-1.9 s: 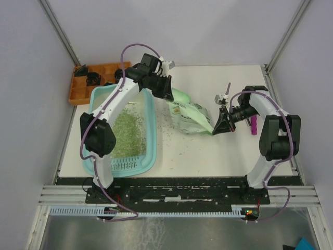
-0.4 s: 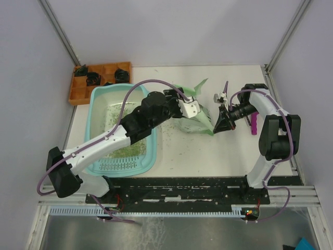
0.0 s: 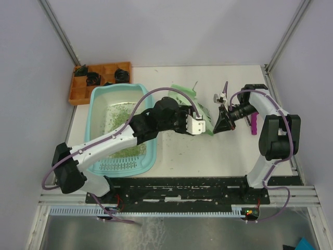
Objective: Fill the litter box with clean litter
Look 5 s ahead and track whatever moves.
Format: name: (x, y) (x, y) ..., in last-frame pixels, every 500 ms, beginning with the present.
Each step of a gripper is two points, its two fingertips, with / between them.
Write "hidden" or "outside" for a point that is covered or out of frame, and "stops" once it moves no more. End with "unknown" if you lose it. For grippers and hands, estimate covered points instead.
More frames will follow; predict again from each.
green litter bag: (191, 109) (191, 109) (191, 110) (191, 111) (192, 114) stops
robot's left gripper: (193, 110)/(193, 123) (196, 114)/(194, 126) (193, 103)/(192, 116) (191, 101)/(189, 114) (189, 108)/(188, 113) (188, 111)/(188, 111) (191, 106)/(191, 106) (192, 105)/(192, 105) stops
robot's right gripper: (213, 132)/(213, 132) (213, 132)/(213, 132) (212, 133)/(212, 133) (212, 133)/(212, 133) (212, 133)/(212, 133) (215, 127)/(215, 125) (219, 114)/(222, 102) (208, 109)/(212, 100) (208, 121)/(212, 112) (207, 114)/(213, 105) (206, 113)/(206, 112)

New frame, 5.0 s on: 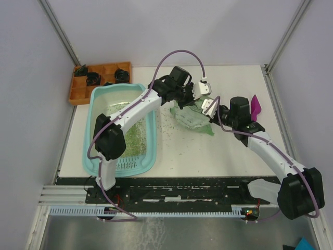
robot's left gripper: (193, 105)/(193, 105) (195, 101)/(195, 101) (196, 98)/(196, 98) (194, 99)/(194, 99) (195, 99)/(195, 99) (191, 97)/(191, 97) (189, 97)/(189, 97) (192, 99)/(192, 99) stops
robot's right gripper: (206, 112)/(206, 112) (212, 103)/(212, 103) (213, 100)/(213, 100) (213, 102)/(213, 102) (220, 104)/(220, 104) (238, 109)/(238, 109) (228, 107)/(233, 98) (209, 107)/(211, 98) (207, 103)/(210, 96) (248, 92)/(252, 91) (247, 108)/(253, 106)

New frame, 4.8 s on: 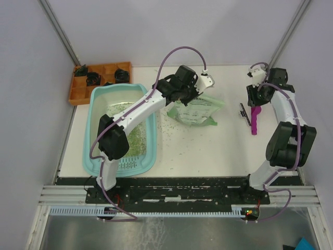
green litter bag: (196, 110) (196, 110) (196, 109) (196, 107) (197, 106) (196, 104) stops
long bag sealing clip: (245, 114) (245, 114) (245, 114) (245, 114) (245, 114) (245, 114) (245, 114) (246, 114) (246, 113) (248, 102) (248, 83)
robot's left gripper: (192, 99)/(192, 99) (193, 98)/(193, 98) (196, 95)/(197, 97) (200, 91)/(202, 93) (206, 76)/(207, 79) (202, 69)/(203, 71) (199, 68)/(200, 70) (198, 68)/(200, 70) (199, 68)/(201, 70) (204, 66)/(208, 70) (203, 64)/(210, 69)
robot's right gripper: (249, 104)/(254, 102) (241, 111)/(246, 108) (241, 111)/(247, 108) (241, 111)/(246, 108) (242, 110)/(247, 107) (243, 110)/(248, 107) (240, 116)/(246, 112) (242, 116)/(247, 114) (246, 112)/(246, 112) (255, 101)/(255, 101) (252, 84)/(252, 84)

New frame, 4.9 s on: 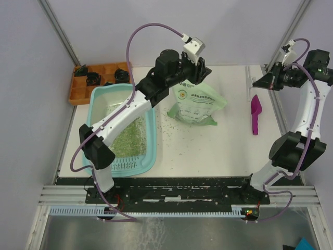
long bag sealing clip: (249, 83) (239, 83) (236, 82) (233, 83) (229, 83) (227, 83) (226, 83) (225, 83) (225, 82) (224, 81) (223, 77)
robot's left gripper: (204, 65)/(210, 70) (200, 60)/(205, 63) (221, 60)/(224, 64) (227, 58)/(228, 61) (229, 62)/(229, 62) (228, 63)/(228, 64) (226, 63)/(226, 63) (227, 64)/(227, 64) (228, 60)/(228, 61) (227, 62)/(227, 62) (226, 56)/(226, 56)
robot's right gripper: (254, 84)/(254, 84) (245, 86)/(245, 86) (242, 84)/(242, 84) (238, 85)/(238, 85) (235, 83)/(235, 83) (236, 81)/(236, 81) (237, 79)/(237, 77) (238, 75)/(237, 74) (252, 51)/(252, 50) (262, 29)/(263, 23) (291, 9)/(298, 7)

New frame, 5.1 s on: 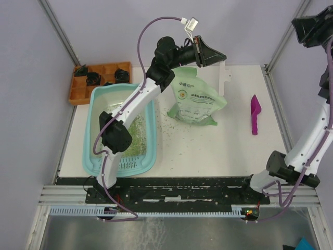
long bag sealing clip: (223, 77) (222, 77) (222, 77) (223, 77) (225, 79) (227, 80) (227, 80) (227, 81) (227, 81) (227, 84) (226, 94)
robot's left gripper: (225, 56)/(226, 56) (225, 57)/(225, 57) (224, 57)/(224, 58) (226, 56)/(227, 56) (230, 59)/(230, 59) (231, 59)/(232, 59) (231, 59)/(232, 59) (231, 59)/(232, 59) (230, 58)/(233, 61) (201, 51)/(209, 54) (191, 40)/(201, 47)
robot's right gripper: (297, 18)/(302, 17) (249, 90)/(249, 90) (242, 90)/(252, 87) (240, 72)/(242, 71) (236, 71)/(238, 69) (234, 76)/(235, 74) (234, 79)/(235, 78) (234, 79)/(235, 78) (234, 79)/(234, 78) (233, 82)/(233, 81) (229, 91)/(230, 90)

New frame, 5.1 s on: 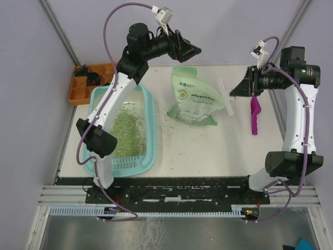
long bag sealing clip: (226, 96) (247, 103) (257, 109) (249, 114) (243, 118) stops
robot's left gripper: (190, 42)/(200, 49) (189, 44)/(199, 51) (190, 50)/(197, 54) (188, 59)/(196, 63) (185, 59)/(193, 64) stops
robot's right gripper: (231, 93)/(233, 92) (249, 99)/(253, 99) (256, 105)/(261, 104) (246, 112)/(249, 112) (244, 115)/(248, 115) (243, 116)/(246, 116) (240, 120)/(246, 119) (240, 120)/(247, 119) (241, 117)/(247, 116) stops

